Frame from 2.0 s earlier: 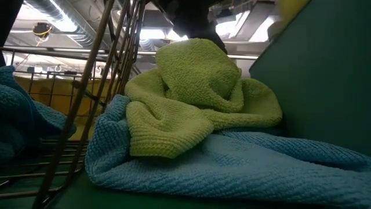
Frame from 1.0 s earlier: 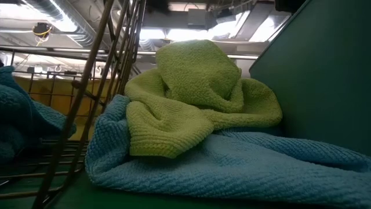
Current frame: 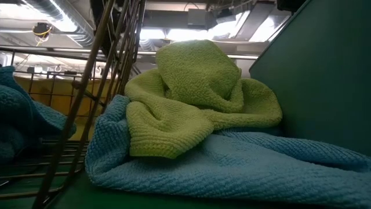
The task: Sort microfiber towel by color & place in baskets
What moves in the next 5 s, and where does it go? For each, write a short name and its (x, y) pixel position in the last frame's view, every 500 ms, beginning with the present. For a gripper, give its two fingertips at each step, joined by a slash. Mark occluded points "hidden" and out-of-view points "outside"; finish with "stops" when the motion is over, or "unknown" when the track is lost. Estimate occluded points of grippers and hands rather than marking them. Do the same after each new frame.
blue microfiber towel: hidden hidden hidden hidden hidden hidden hidden (151, 55) (148, 28) (145, 6) hidden
left gripper: (123, 58)/(107, 58) (116, 82)/(103, 82) (117, 89)/(102, 90) (119, 99)/(107, 101) (121, 99)/(116, 100) (129, 89)/(124, 91) (141, 66)/(137, 67) (147, 28)/(143, 29) outside outside outside
right gripper: outside outside outside outside outside outside (258, 20)/(264, 20) (258, 60)/(265, 61) (266, 75)/(274, 75) (272, 88)/(281, 88) (272, 90)/(281, 90)

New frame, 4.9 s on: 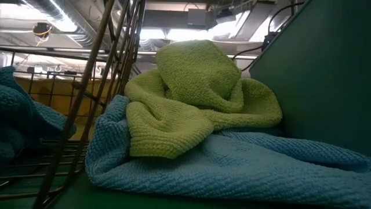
blue microfiber towel: hidden (29, 26) (32, 47) (36, 69) (38, 81) stops
right gripper: (272, 90)/(281, 90) (272, 90)/(281, 90) (274, 92)/(281, 92) (275, 94)/(281, 94) (275, 96)/(281, 96) (275, 95)/(281, 95) (271, 86)/(277, 86) (263, 69)/(269, 69) (246, 64)/(252, 65) (228, 59)/(234, 60) (216, 62)/(221, 64)

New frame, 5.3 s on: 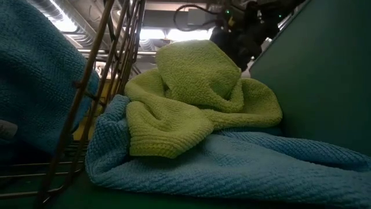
blue microfiber towel: hidden hidden hidden hidden hidden hidden hidden hidden (128, 47) (123, 37) (93, 23)
yellow microfiber towel: (72, 105) (72, 105) (72, 105) (72, 105) (72, 105) (72, 105) (72, 105) (82, 86) (88, 93) (90, 116) (90, 116)
left gripper: outside outside outside (88, 69)/(77, 69) (93, 84)/(81, 84) (92, 87)/(85, 87) (93, 84)/(88, 84) outside outside outside outside
right gripper: (219, 84)/(225, 86) (223, 92)/(229, 93) (223, 92)/(229, 93) (223, 92)/(229, 93) (223, 92)/(229, 93) (223, 92)/(229, 93) (220, 88)/(226, 90) (217, 84)/(222, 86) (214, 81)/(220, 83) stops

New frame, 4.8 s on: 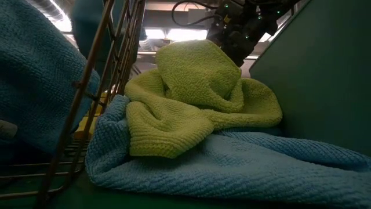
blue microfiber towel: (38, 81) (37, 82) (36, 91) (36, 111) (34, 124) (32, 141) (32, 143) (31, 146) stops
blue microfiber towel: (104, 32) (77, 16) (60, 23) (58, 36) (58, 55) (58, 79) (58, 81) (60, 73) (61, 66) (59, 62) (58, 58)
left gripper: outside outside outside outside outside (20, 68)/(11, 68) (16, 73)/(6, 73) (15, 58)/(3, 60) (15, 46)/(1, 49) outside outside
right gripper: (214, 81)/(220, 83) (214, 81)/(220, 83) (214, 79)/(220, 81) (214, 67)/(220, 69) (216, 55)/(221, 57) (228, 46)/(232, 48) (246, 51)/(251, 52) (258, 71)/(264, 71) (267, 88)/(276, 88) (270, 95)/(280, 95) (272, 102)/(284, 102)

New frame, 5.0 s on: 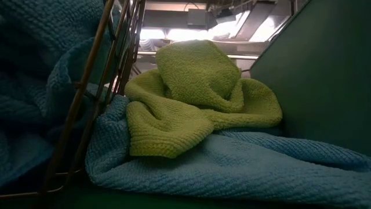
yellow microfiber towel: hidden hidden hidden hidden (253, 32) (265, 15) (282, 15) (292, 15) hidden hidden hidden
right gripper: (272, 102)/(284, 102) (275, 102)/(281, 102) (275, 90)/(279, 90) (270, 56)/(275, 56) outside outside outside outside outside outside outside

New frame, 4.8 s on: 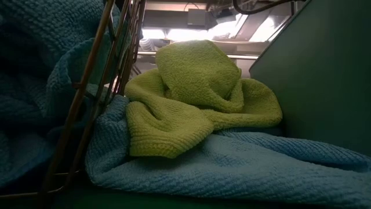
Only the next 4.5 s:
green microfiber towel: (197, 99) (197, 99) (195, 98) (195, 98) (195, 98) (194, 100) (197, 96) (209, 71) (231, 30) hidden
blue microfiber towel: (30, 148) (30, 148) (30, 148) (30, 148) (30, 148) (24, 146) (19, 145) stops
blue microfiber towel: (58, 58) (58, 58) (58, 58) (58, 58) (58, 58) (51, 56) (46, 55) stops
metal wire basket: (61, 102) (61, 102) (61, 102) (61, 102) (61, 102) (54, 100) (49, 99) stops
left gripper: (142, 38)/(131, 39) outside outside outside (198, 36)/(154, 51) (197, 53)/(152, 61) (195, 65)/(151, 69) outside outside outside

